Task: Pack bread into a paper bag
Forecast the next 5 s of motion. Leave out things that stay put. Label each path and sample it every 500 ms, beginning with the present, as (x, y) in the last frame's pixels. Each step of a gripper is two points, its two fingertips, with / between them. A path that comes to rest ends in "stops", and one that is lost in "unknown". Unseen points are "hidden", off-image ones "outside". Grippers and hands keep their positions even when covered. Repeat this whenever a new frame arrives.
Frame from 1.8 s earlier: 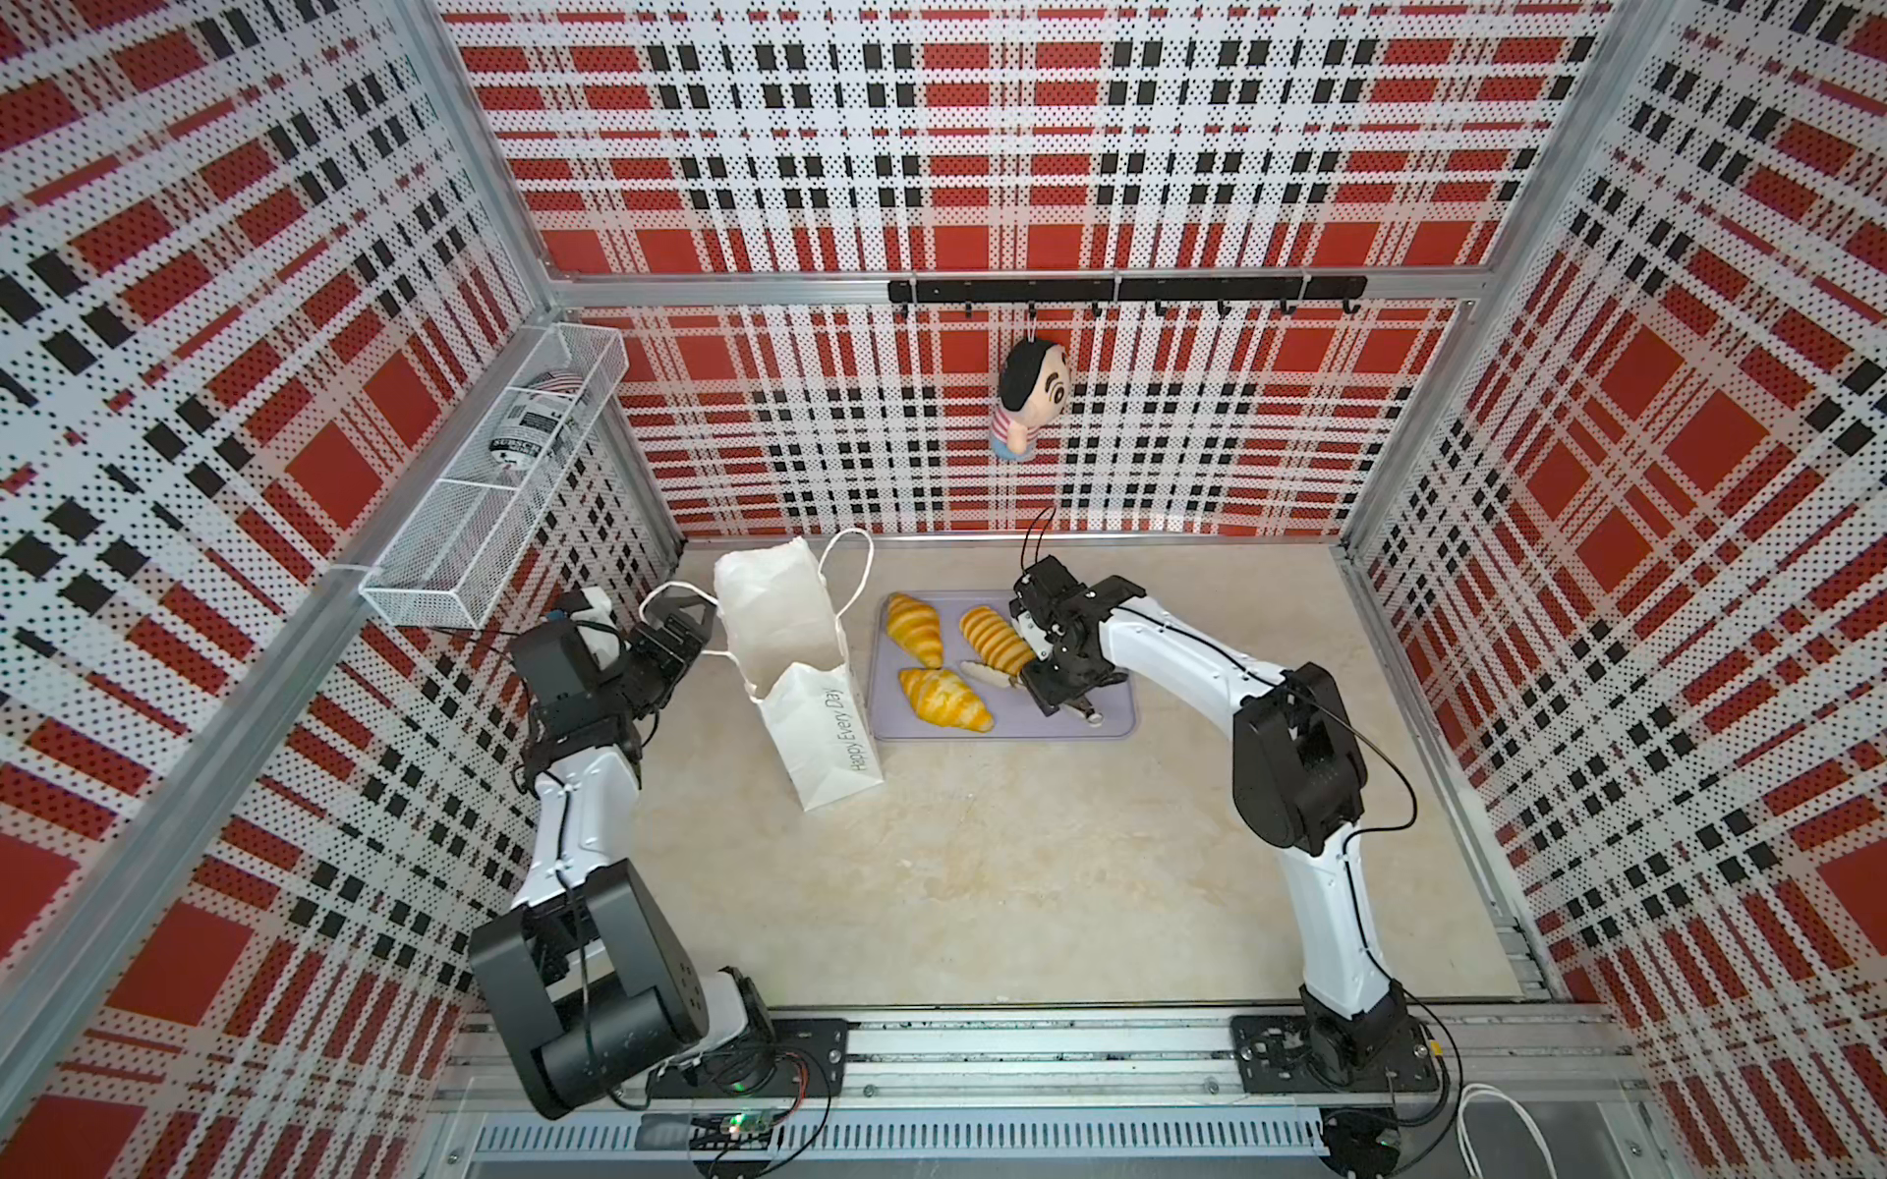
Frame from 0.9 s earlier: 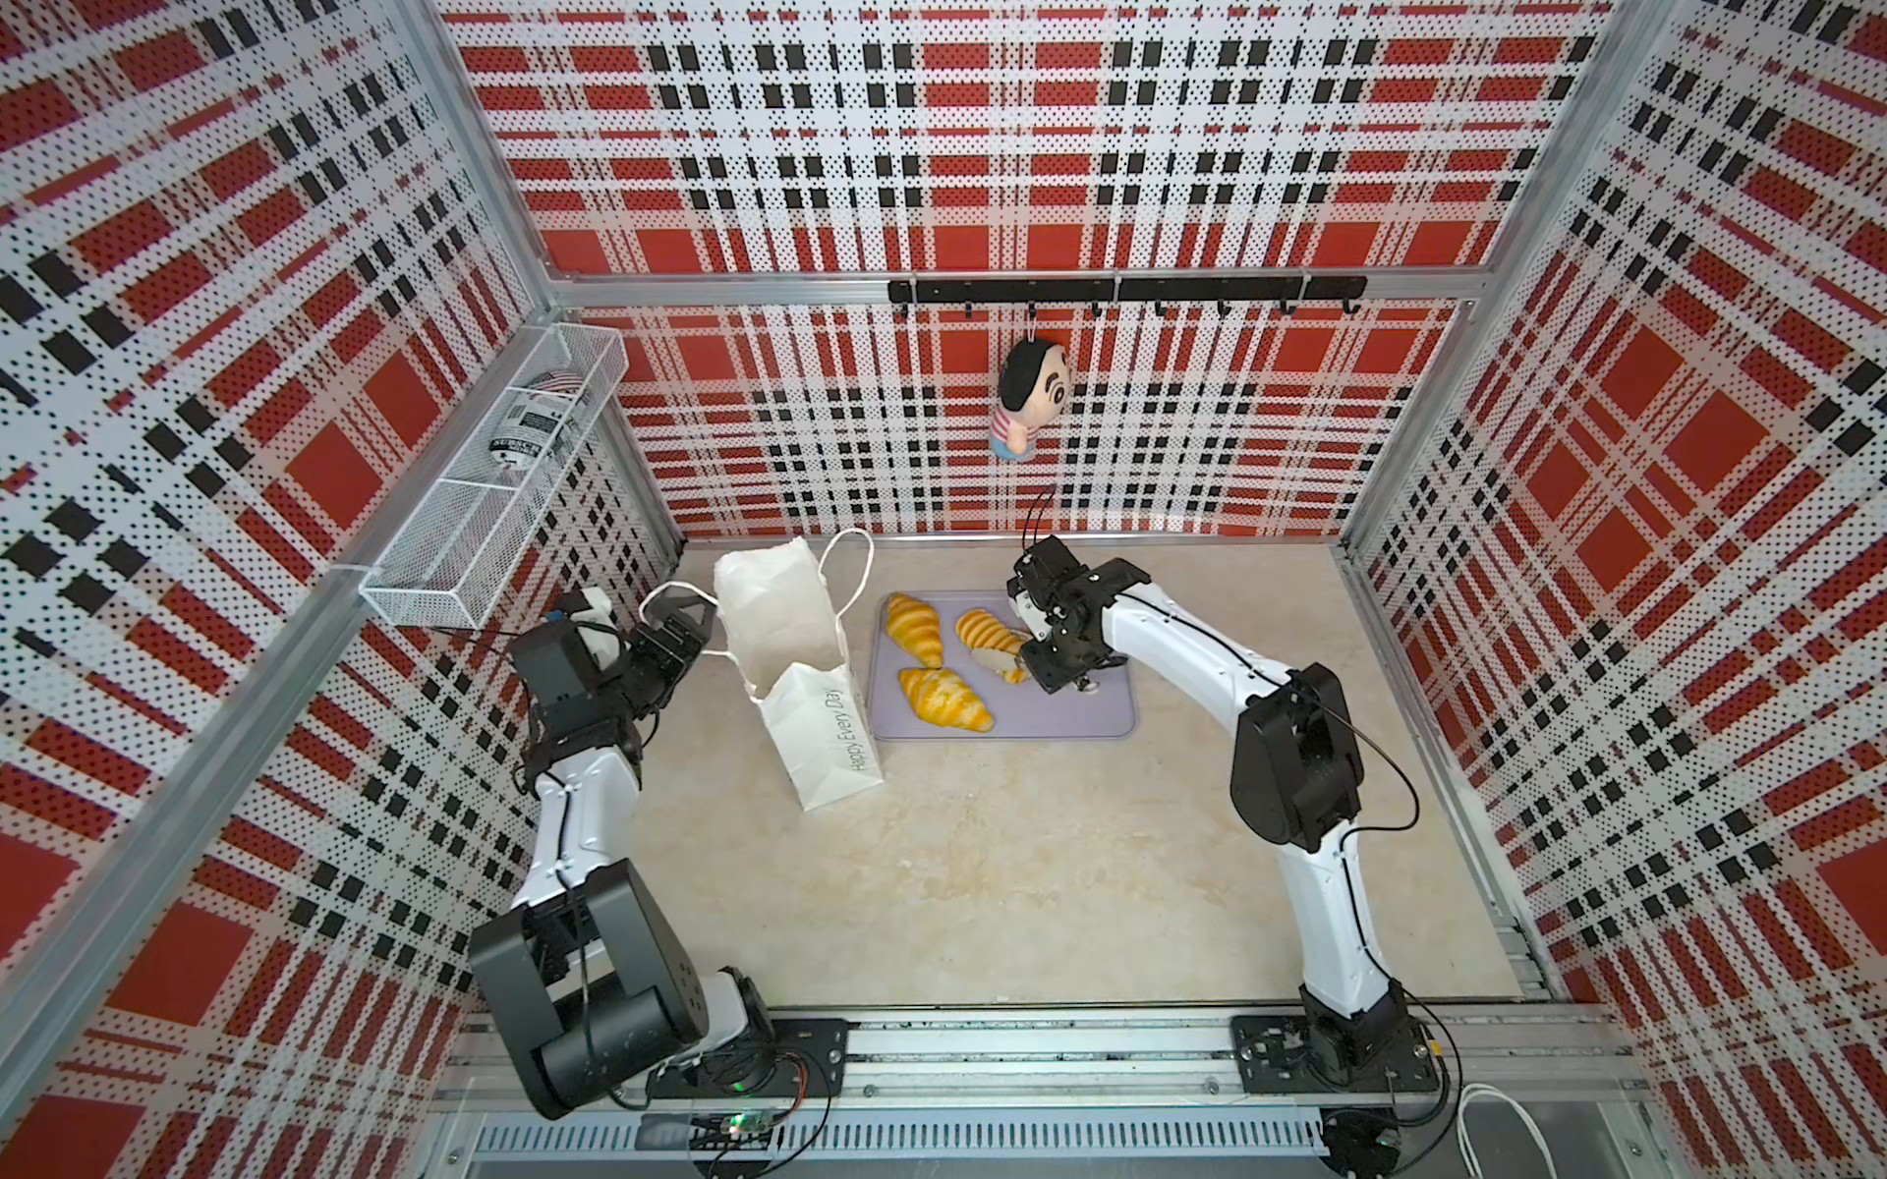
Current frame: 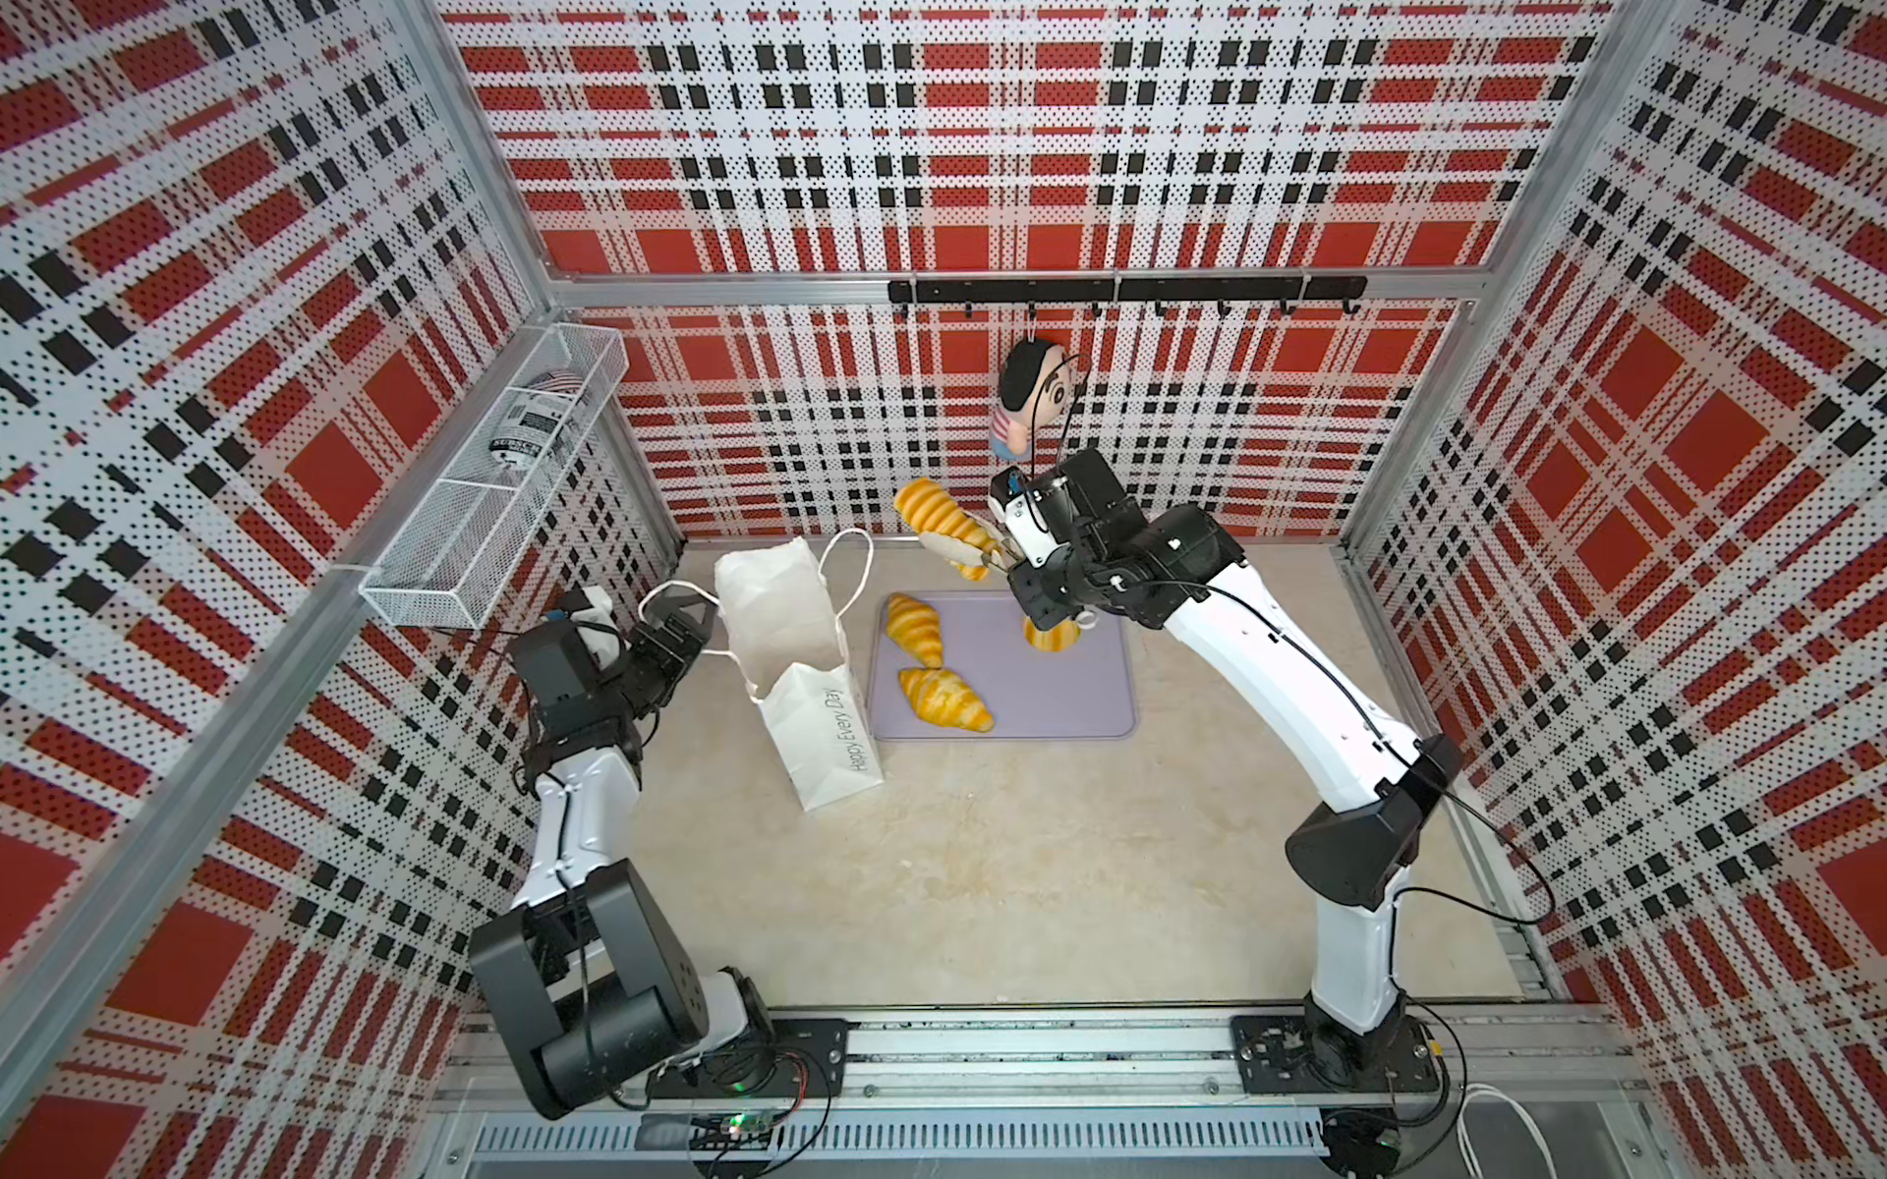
long ridged bread: (947, 528) (890, 501) (814, 528) (777, 579) (770, 595) (770, 597) (775, 603) (780, 612) (779, 619) (767, 652) (766, 654)
robot's right gripper: (1016, 589)/(1041, 573) (985, 582)/(1011, 560) (936, 612)/(961, 585) (886, 649)/(907, 625) (869, 656)/(890, 632) (863, 658)/(893, 625) (861, 659)/(900, 617) (862, 646)/(903, 603) (869, 628)/(912, 583) (874, 625)/(918, 580) (885, 606)/(929, 562)

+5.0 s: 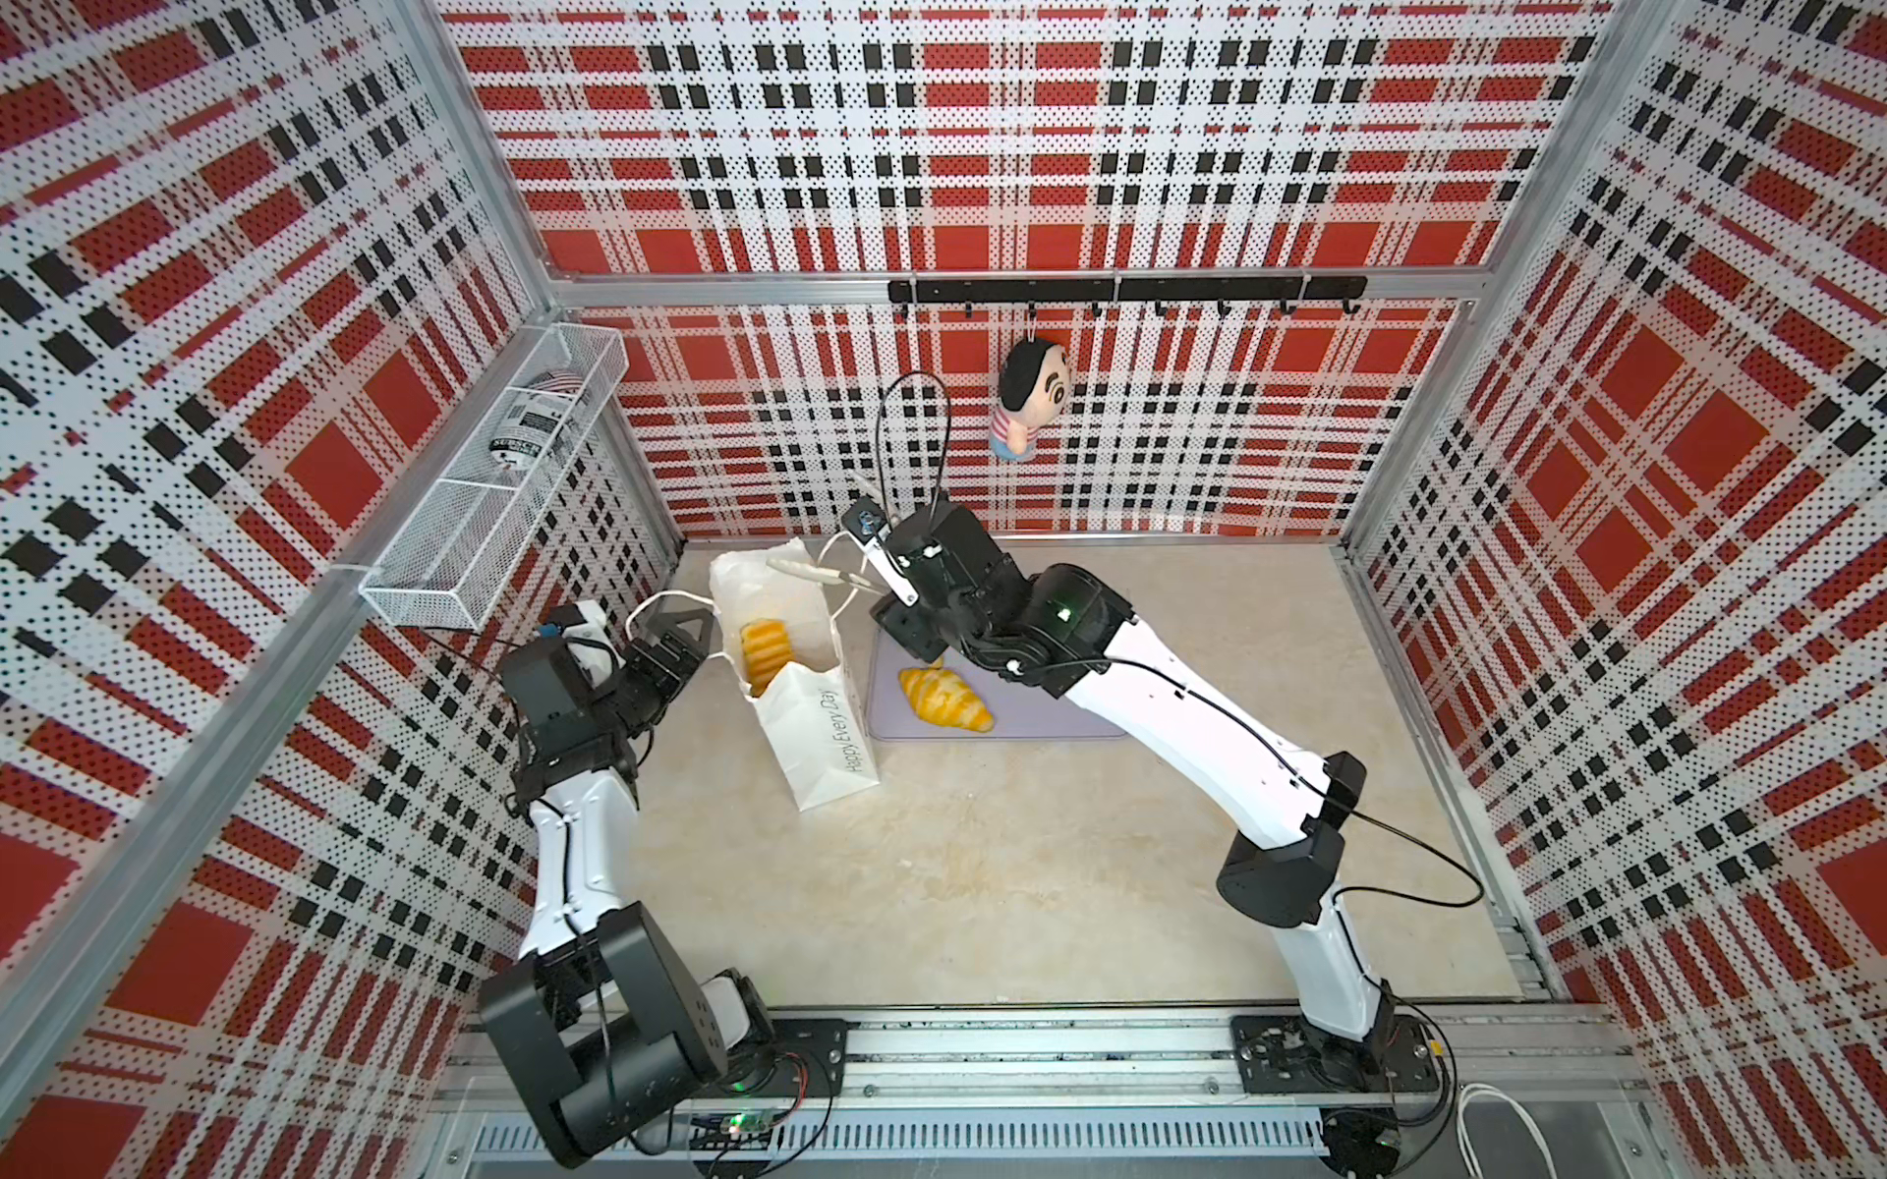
large croissant: (943, 699) (943, 699) (943, 699) (943, 699) (943, 699) (943, 699) (943, 698) (943, 695) (935, 693) (861, 613) (860, 572)
robot's left gripper: (675, 662)/(708, 615) (676, 663)/(708, 616) (685, 615)/(716, 568) (691, 582)/(722, 535) (687, 563)/(717, 516) (685, 592)/(725, 544) (660, 618)/(714, 572) (632, 636)/(696, 591) stops
robot's right gripper: (888, 602)/(932, 558) (970, 559)/(1016, 522) (1018, 662)/(1052, 630) (1025, 691)/(1057, 663) (1012, 714)/(1041, 688) (1009, 726)/(1037, 700) (1007, 731)/(1034, 705) (1007, 744)/(1034, 718) (1009, 736)/(1024, 721) (967, 676)/(984, 658) (965, 664)/(982, 645)

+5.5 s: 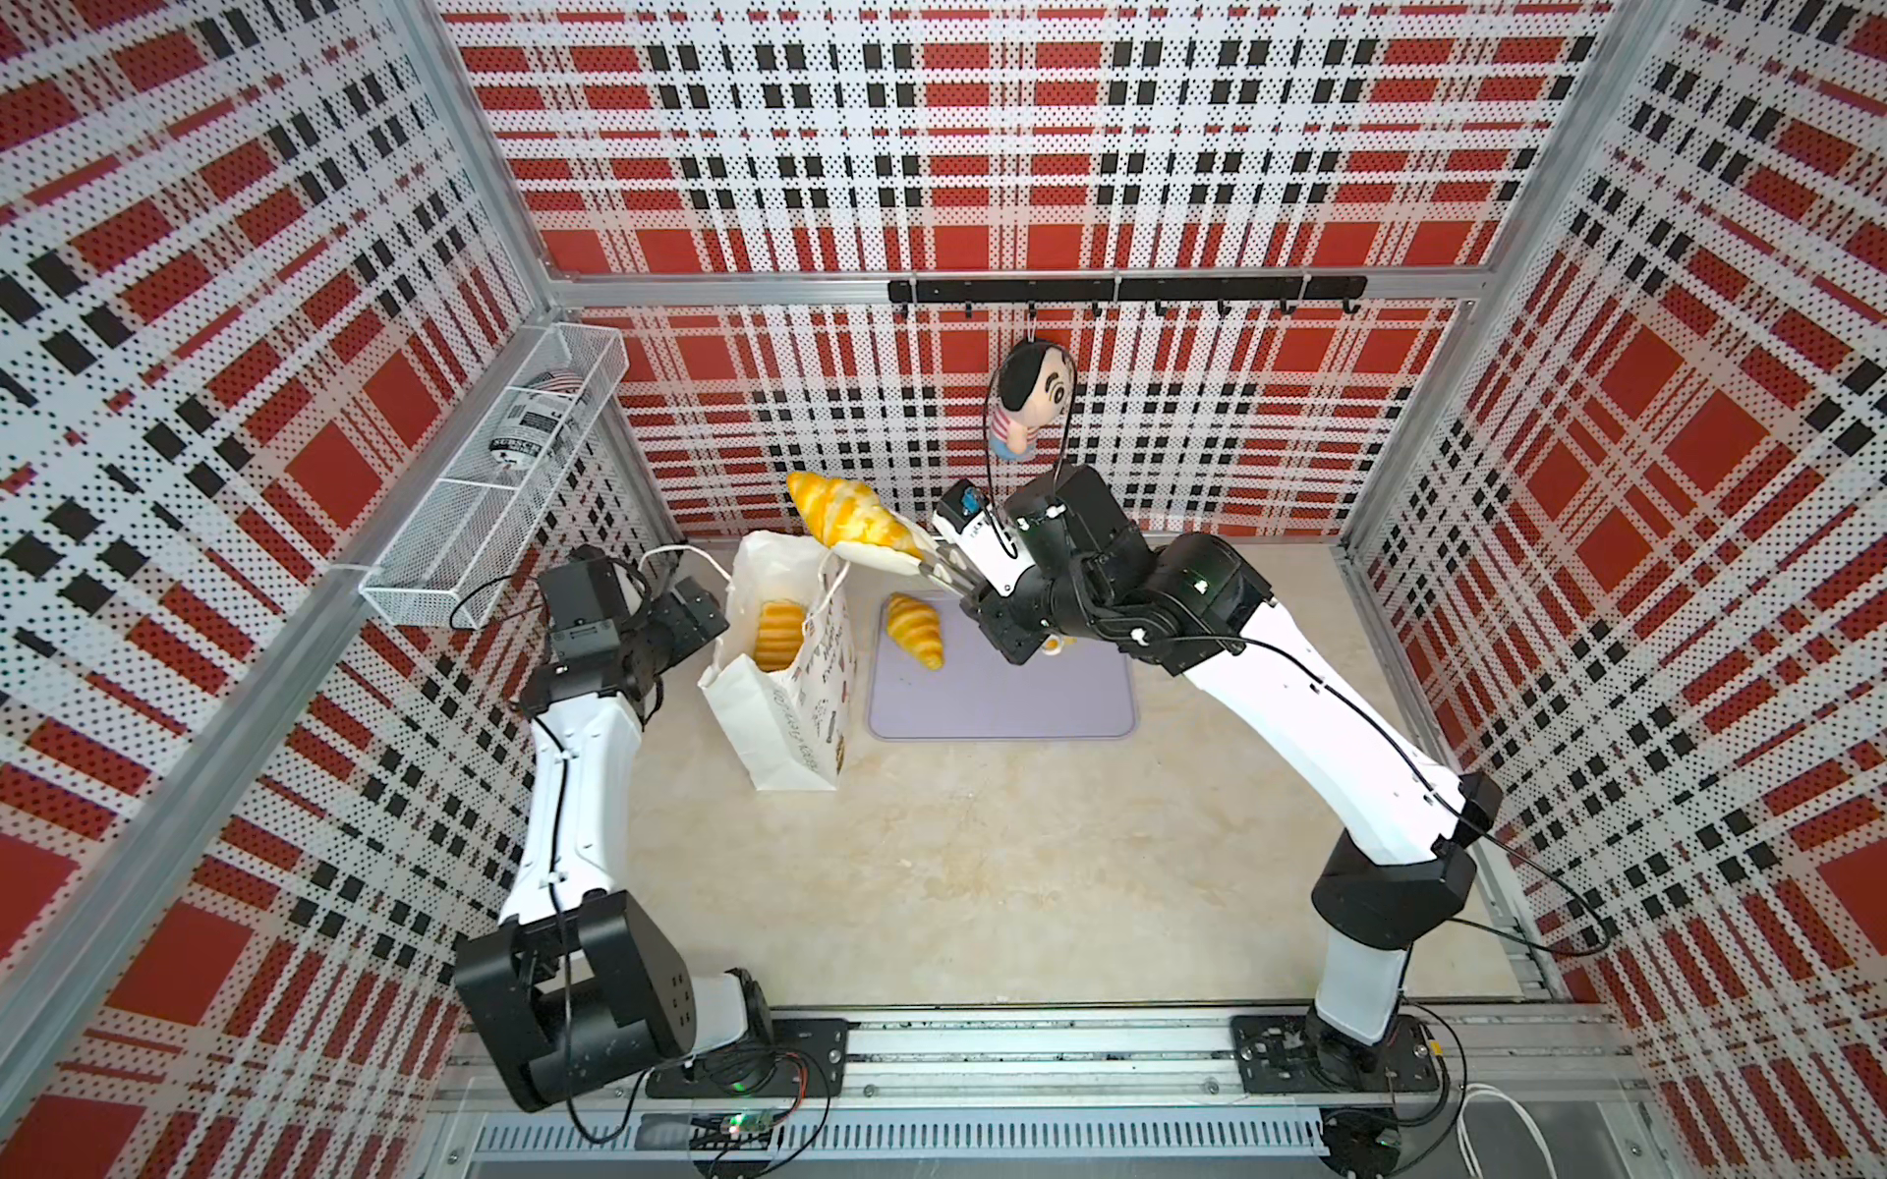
large croissant: (846, 513) (817, 501) (760, 522) (739, 523) (731, 535) (733, 556) (740, 566) hidden hidden hidden hidden
robot's left gripper: (652, 645)/(716, 600) (670, 643)/(734, 599) (674, 639)/(739, 593) (657, 657)/(725, 607) (632, 681)/(703, 628) (645, 672)/(726, 636) (655, 661)/(741, 638) (657, 660)/(741, 637) (658, 660)/(742, 637) (668, 655)/(750, 633) (702, 679)/(791, 693)
robot's right gripper: (966, 607)/(986, 587) (939, 598)/(959, 578) (879, 627)/(898, 607) (876, 619)/(895, 599) (859, 617)/(878, 598) (845, 642)/(864, 625) (841, 651)/(878, 620) (840, 649)/(880, 615) (864, 584)/(905, 550) (977, 539)/(1021, 511) (998, 627)/(1034, 604)

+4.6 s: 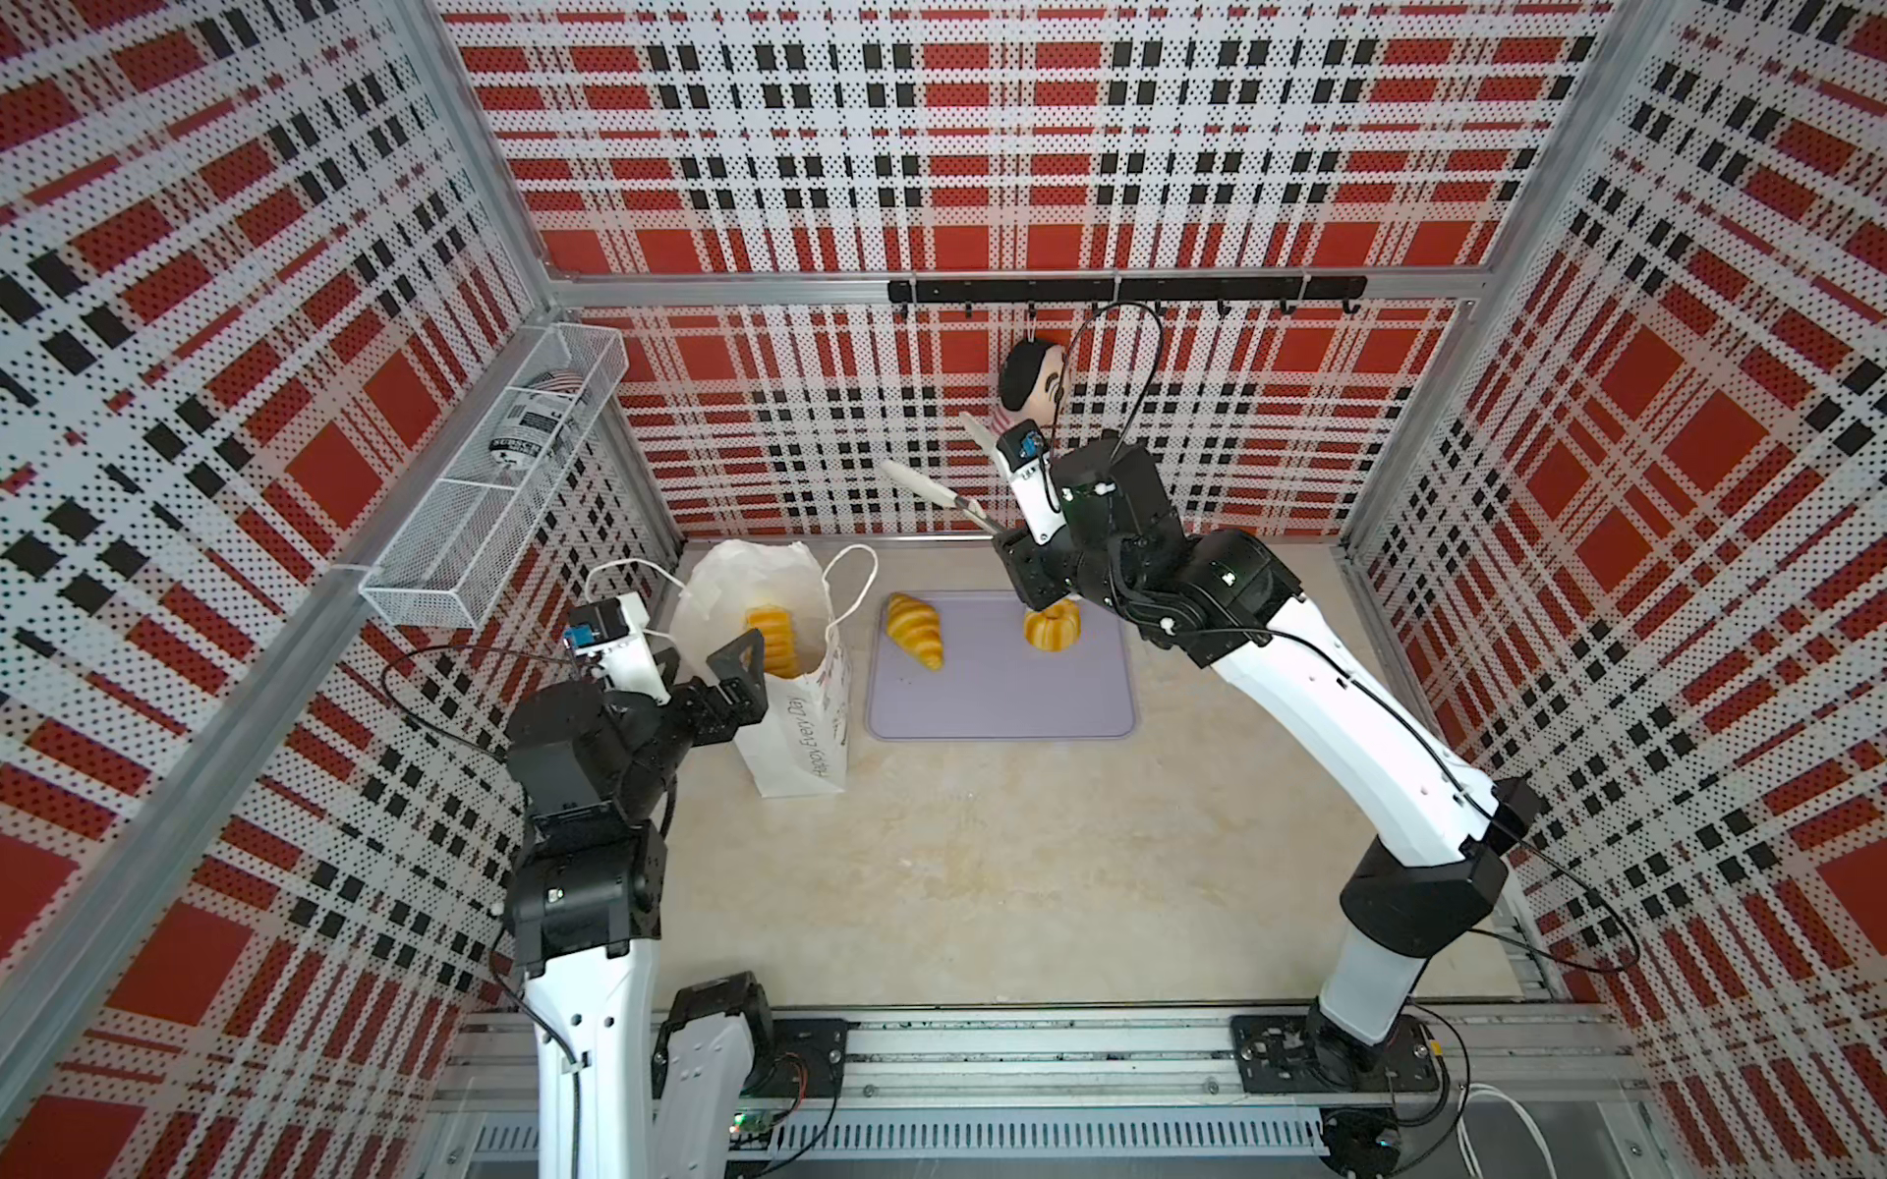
small croissant: (914, 628) (914, 628) (914, 628) (914, 625) (914, 625) (912, 625) (915, 627) (914, 569) (874, 532) (834, 494) (778, 519)
robot's left gripper: (679, 652)/(760, 636) (702, 677)/(793, 697) (718, 663)/(808, 692) (723, 638)/(810, 666) (743, 649)/(828, 696) (795, 680)/(865, 746) (797, 681)/(866, 747) (794, 691)/(865, 757) stops
robot's right gripper: (994, 545)/(1038, 519) (1001, 643)/(1035, 622) (976, 672)/(1006, 655) (964, 666)/(993, 651) (966, 665)/(996, 651) (969, 673)/(999, 658) (973, 671)/(992, 662) (979, 621)/(999, 610) (968, 579)/(990, 564) (943, 577)/(967, 557) (910, 604)/(931, 582)

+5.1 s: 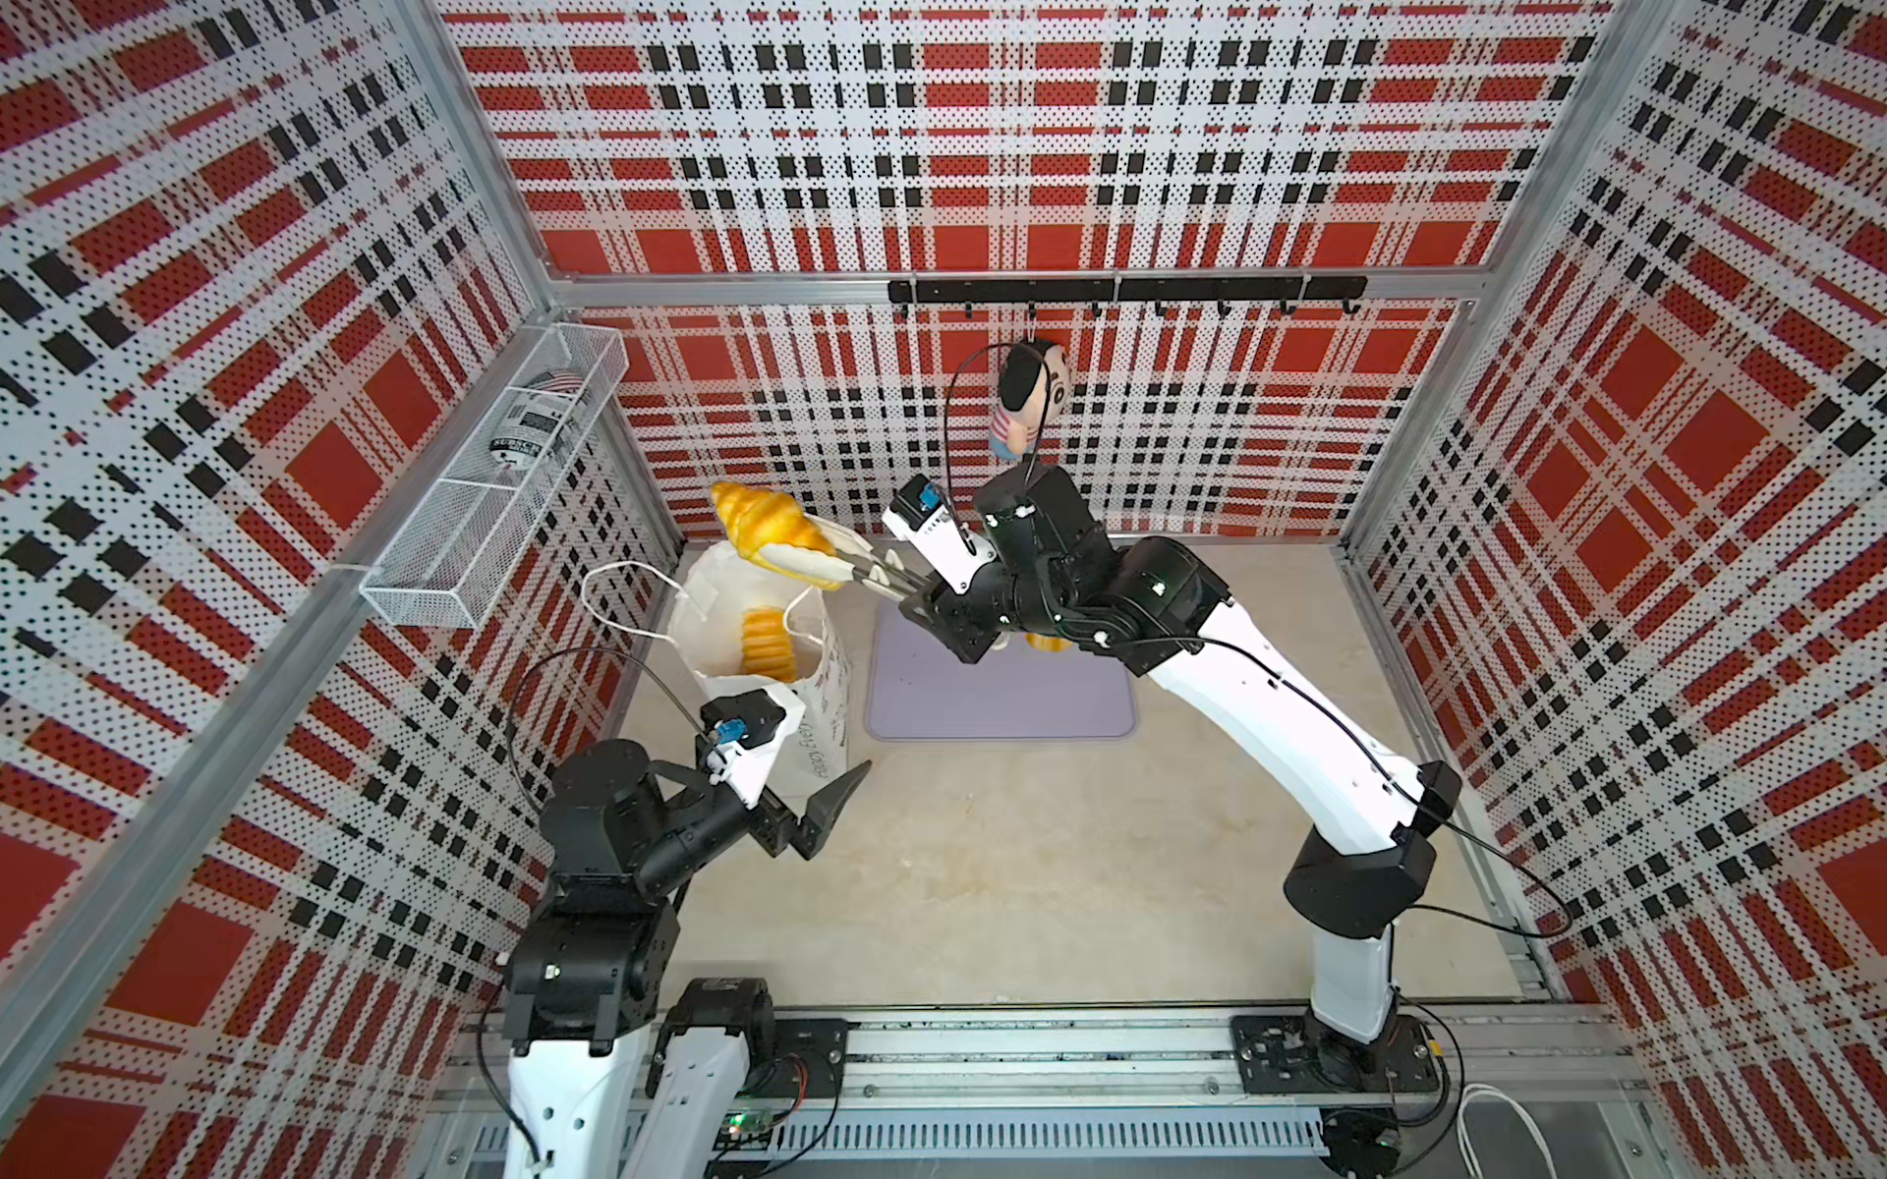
small croissant: (766, 528) (752, 522) (737, 510) (773, 663) stops
robot's right gripper: (905, 609)/(926, 586) (897, 606)/(919, 581) (889, 605)/(911, 578) (865, 635)/(899, 589) (877, 620)/(913, 577) (991, 566)/(1031, 534) (1077, 606)/(1118, 583) (1104, 663)/(1142, 651) (1091, 672)/(1126, 662) (1090, 681)/(1121, 672) (1090, 664)/(1113, 657)

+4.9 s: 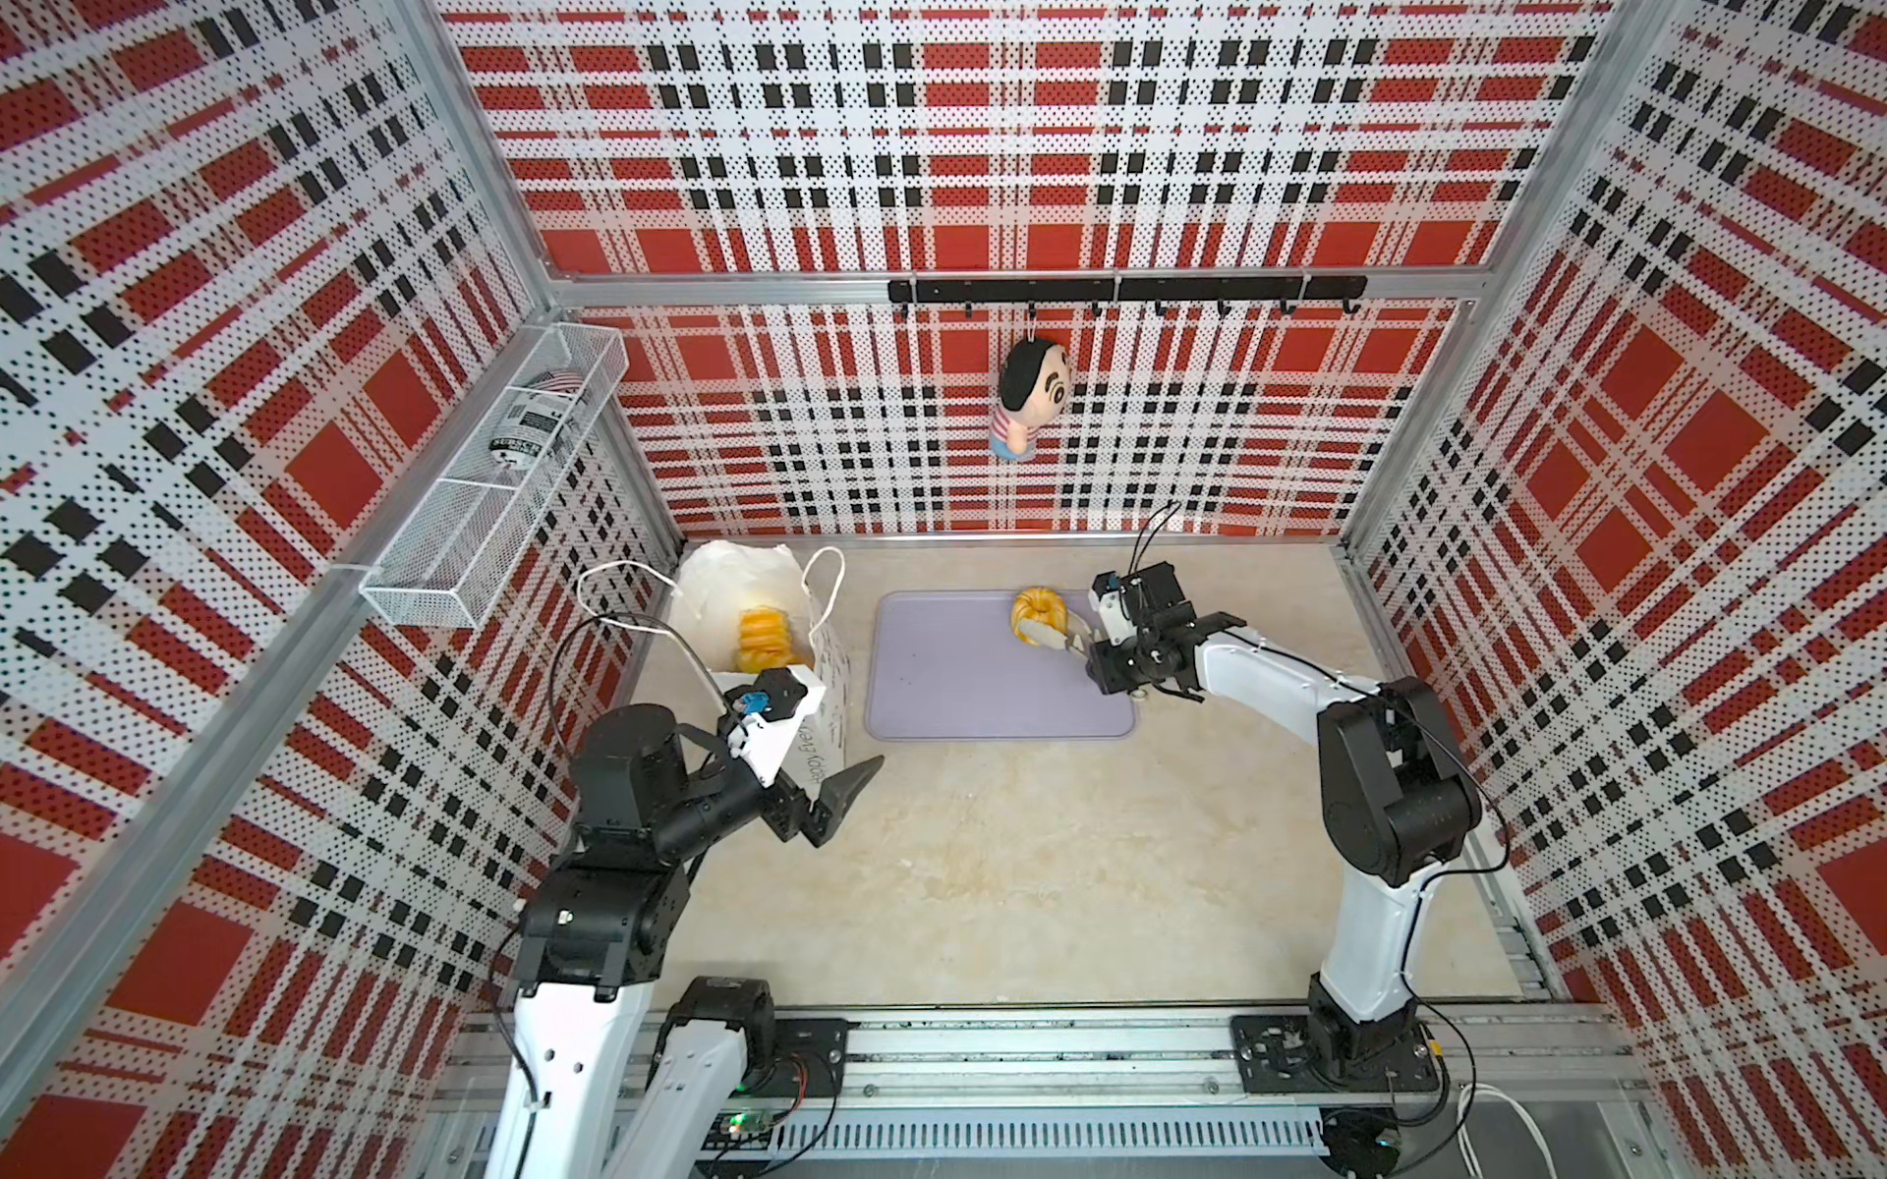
ring-shaped bread: (1038, 616) (1012, 523) (984, 474) (876, 511) (803, 553) (788, 550) (779, 521) (753, 584) (734, 658) stops
robot's left gripper: (818, 693)/(882, 760) (818, 694)/(882, 760) (816, 695)/(881, 761) (816, 695)/(881, 761) (819, 695)/(884, 760) (820, 695)/(884, 760) (820, 695)/(884, 761) (818, 697)/(883, 762) (817, 698)/(882, 763) (804, 688)/(874, 747) (733, 642)/(826, 680)
robot's right gripper: (1090, 669)/(1114, 662) (1076, 592)/(1102, 583) (1071, 552)/(1098, 541) (973, 570)/(997, 552) (916, 636)/(939, 611) (914, 625)/(938, 599) (914, 595)/(940, 565) (885, 644)/(911, 609) (879, 648)/(903, 612) (939, 589)/(974, 555) (1069, 551)/(1109, 530)

